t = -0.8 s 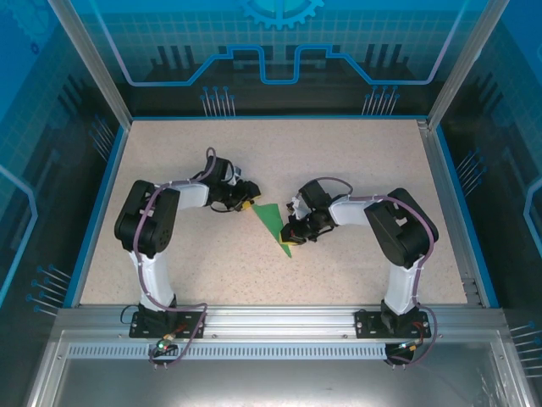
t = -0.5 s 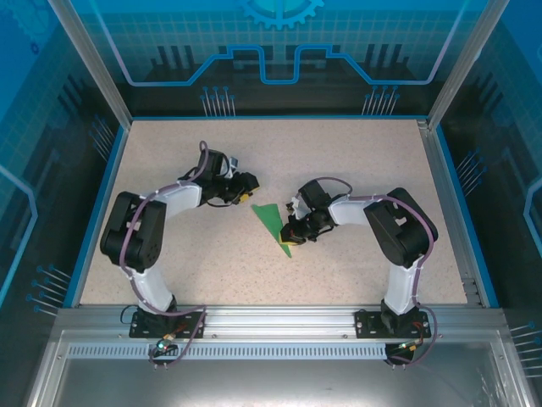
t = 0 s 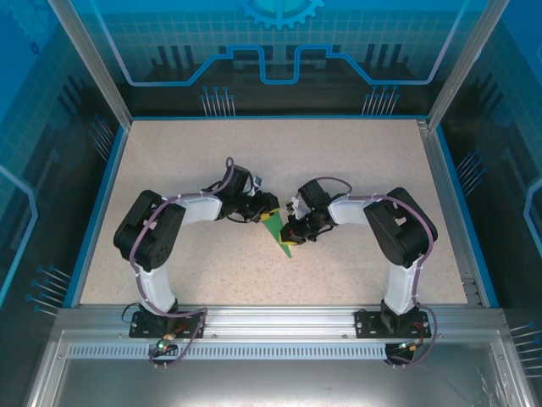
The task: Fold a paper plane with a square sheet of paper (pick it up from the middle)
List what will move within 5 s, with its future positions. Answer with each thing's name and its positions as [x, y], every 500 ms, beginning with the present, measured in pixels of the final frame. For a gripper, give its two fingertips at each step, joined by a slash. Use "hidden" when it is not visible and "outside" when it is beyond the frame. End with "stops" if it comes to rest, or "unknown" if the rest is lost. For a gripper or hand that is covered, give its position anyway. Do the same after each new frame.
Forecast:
robot's left gripper: [272, 213]/[279, 208] [270, 219]/[277, 214] [271, 219]/[277, 215] [270, 220]/[278, 213] [263, 213]/[282, 208] [259, 226]/[277, 221] [255, 229]/[266, 226] [255, 234]/[260, 232] stops
robot's right gripper: [282, 243]/[282, 243] [280, 242]/[280, 242] [282, 250]/[283, 251] [300, 256]/[302, 256] [306, 239]/[310, 240] [295, 234]/[301, 235] [284, 232]/[292, 234] [276, 231]/[287, 233] [273, 235]/[283, 236] [268, 236]/[282, 237] [272, 241]/[279, 240]

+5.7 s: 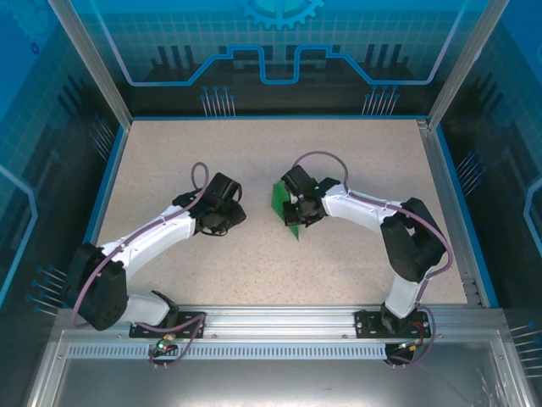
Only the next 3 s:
robot's left gripper: [230, 222]/[239, 216] [223, 225]/[232, 219] [223, 225]/[232, 219] [224, 227]/[233, 221] [224, 226]/[233, 220] [203, 216]/[225, 204] [146, 210]/[176, 197]
robot's right gripper: [292, 219]/[292, 219] [292, 211]/[293, 211] [293, 215]/[297, 215] [289, 215]/[297, 215] [286, 212]/[301, 212] [323, 180]/[347, 181] [364, 199]/[390, 200]

